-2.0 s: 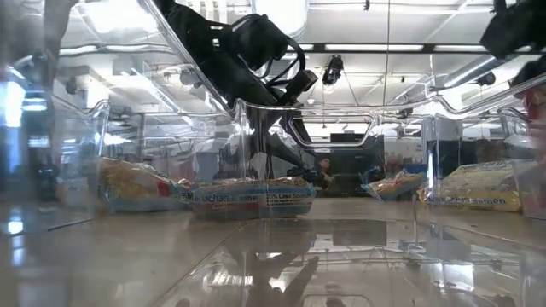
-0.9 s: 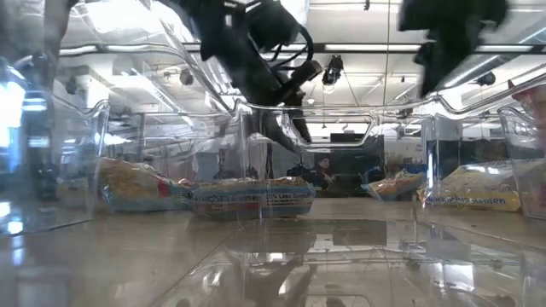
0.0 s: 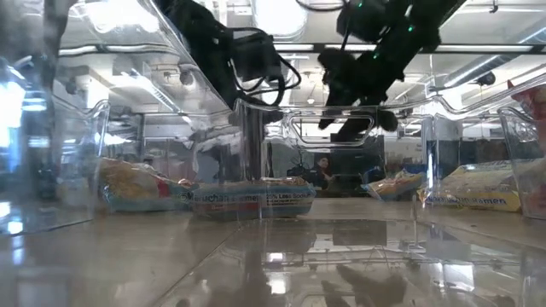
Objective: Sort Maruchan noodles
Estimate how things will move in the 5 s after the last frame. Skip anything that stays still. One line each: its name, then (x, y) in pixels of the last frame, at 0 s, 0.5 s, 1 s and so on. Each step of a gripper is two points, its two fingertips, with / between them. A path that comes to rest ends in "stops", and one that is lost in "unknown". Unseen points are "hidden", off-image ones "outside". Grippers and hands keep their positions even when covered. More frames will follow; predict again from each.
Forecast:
yellow Maruchan ramen packet: (254, 189) (270, 187) (270, 187) (270, 187) (269, 187) (267, 186) (266, 186) stops
left gripper: (229, 182)/(263, 176) (232, 188)/(266, 184) (232, 188)/(268, 184) (232, 188)/(268, 184) (232, 188)/(268, 184) (233, 188)/(269, 185) (234, 188)/(269, 185) (234, 184)/(268, 179) (232, 187)/(267, 184) stops
right gripper: (320, 128)/(331, 143) (317, 175)/(343, 183) (299, 165)/(326, 184) (292, 170)/(324, 187) (294, 172)/(323, 189) (293, 173)/(320, 189) (293, 173)/(316, 189) (294, 168)/(313, 187) stops

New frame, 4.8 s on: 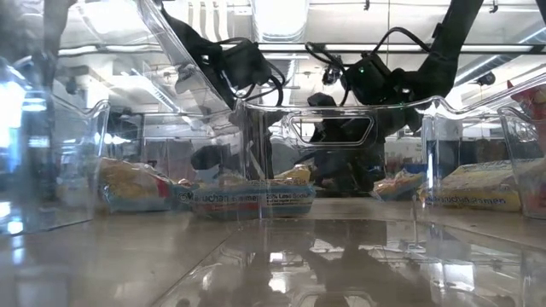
yellow Maruchan ramen packet: (262, 183) (264, 183) (266, 183) (268, 182) (267, 179) (267, 177) (266, 173) (270, 144) (319, 146) (386, 197) (388, 197)
left gripper: (234, 188)/(270, 185) (234, 188)/(270, 185) (234, 188)/(270, 185) (233, 188)/(267, 184) (227, 185)/(256, 178) (221, 182)/(245, 173) (219, 179)/(240, 165) (219, 178)/(244, 164) (202, 177)/(253, 171) (177, 173)/(257, 171) (178, 172)/(261, 167)
right gripper: (293, 164)/(311, 186) (289, 166)/(311, 186) (285, 168)/(312, 186) (282, 169)/(312, 186) (284, 166)/(311, 184) (286, 163)/(311, 183) (287, 157)/(311, 178) (295, 123)/(318, 144) (317, 73)/(337, 88) (347, 70)/(353, 88) (356, 112)/(366, 129)

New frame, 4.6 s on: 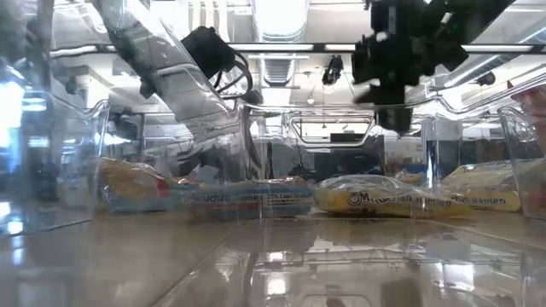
yellow Maruchan ramen packet: (388, 197) (388, 197) (388, 197) (371, 196) (343, 193) (326, 192) (326, 192) (327, 192) (329, 191) (332, 191) (334, 191)
left gripper: (177, 172)/(258, 171) (178, 172)/(261, 166) (179, 172)/(264, 162) (180, 172)/(266, 162) (180, 173)/(266, 164) (181, 173)/(266, 160) (203, 179)/(290, 166) (216, 182)/(303, 170) (213, 182)/(300, 172) (215, 182)/(304, 173) (259, 185)/(324, 176)
right gripper: (352, 79)/(354, 101) (357, 120)/(369, 136) (361, 160)/(385, 170) (353, 178)/(380, 185) (338, 181)/(363, 185) (331, 182)/(355, 186) (338, 185)/(358, 188) stops

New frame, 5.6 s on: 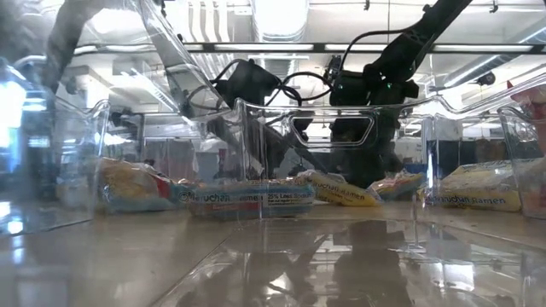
yellow Maruchan ramen packet: (336, 188) (342, 178) (348, 167) (352, 155) (348, 138) (332, 124) (306, 103) (283, 70) (287, 32) (284, 6) (289, 8)
left gripper: (294, 189)/(328, 174) (298, 177)/(331, 162) (302, 165)/(333, 150) (304, 151)/(332, 136) (299, 128)/(318, 114) (290, 115)/(306, 103) (275, 95)/(287, 87) (258, 62)/(266, 56) (255, 27)/(264, 21) (249, 4)/(259, 3) (253, 0)/(264, 0)
right gripper: (340, 187)/(359, 190) (356, 171)/(371, 175) (371, 156)/(383, 159) (384, 140)/(393, 144) (382, 126)/(394, 129) (370, 106)/(381, 114) (362, 80)/(370, 97) (354, 61)/(358, 81) (350, 49)/(370, 63) (355, 39)/(379, 56) (355, 38)/(369, 53)

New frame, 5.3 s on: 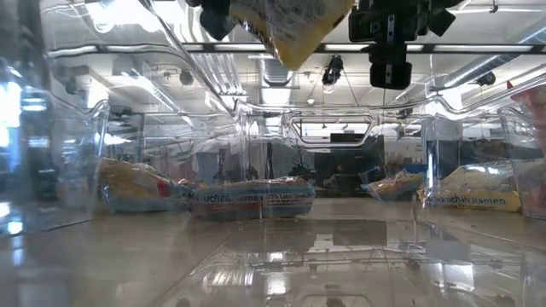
yellow Maruchan ramen packet: (293, 12) (315, 41) (332, 59) (342, 61) (352, 51) (358, 44) (294, 49) (317, 61) (340, 72) (331, 84) (330, 102)
clear plastic bin: (311, 188) (311, 188) (311, 188) (311, 188) (311, 188) (311, 188) (311, 188) (314, 188) (316, 188) (322, 188) (335, 188)
left gripper: (258, 0)/(270, 0) (277, 18)/(289, 13) (292, 27)/(304, 20) (300, 25)/(313, 17) (297, 7)/(311, 0) outside (275, 0)/(287, 0) (299, 8)/(311, 6) (324, 15)/(336, 12) (316, 34)/(327, 30) (309, 51)/(320, 47)
right gripper: (353, 38)/(360, 51) (359, 42)/(371, 56) (362, 44)/(377, 60) stops

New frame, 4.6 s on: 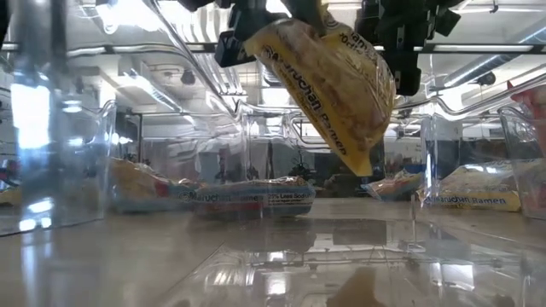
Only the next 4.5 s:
yellow Maruchan ramen packet: (329, 87) (330, 105) (354, 146) (387, 192) (397, 205) stops
clear plastic bin: (323, 188) (337, 188) (343, 188) stops
left gripper: (314, 38)/(325, 34) (308, 55)/(318, 51) (299, 79)/(320, 58) (289, 59)/(304, 21) outside (224, 66)/(209, 53) (233, 93)/(212, 85) (250, 126)/(224, 123) (270, 151)/(243, 150) (290, 176)/(261, 178)
right gripper: (359, 44)/(375, 60) (359, 44)/(375, 60) (359, 44)/(375, 60) (359, 44)/(375, 60) (359, 44)/(375, 60) (359, 44)/(375, 60) (357, 49)/(368, 71) (349, 57)/(358, 80) (338, 64)/(348, 81) (327, 70)/(337, 82)

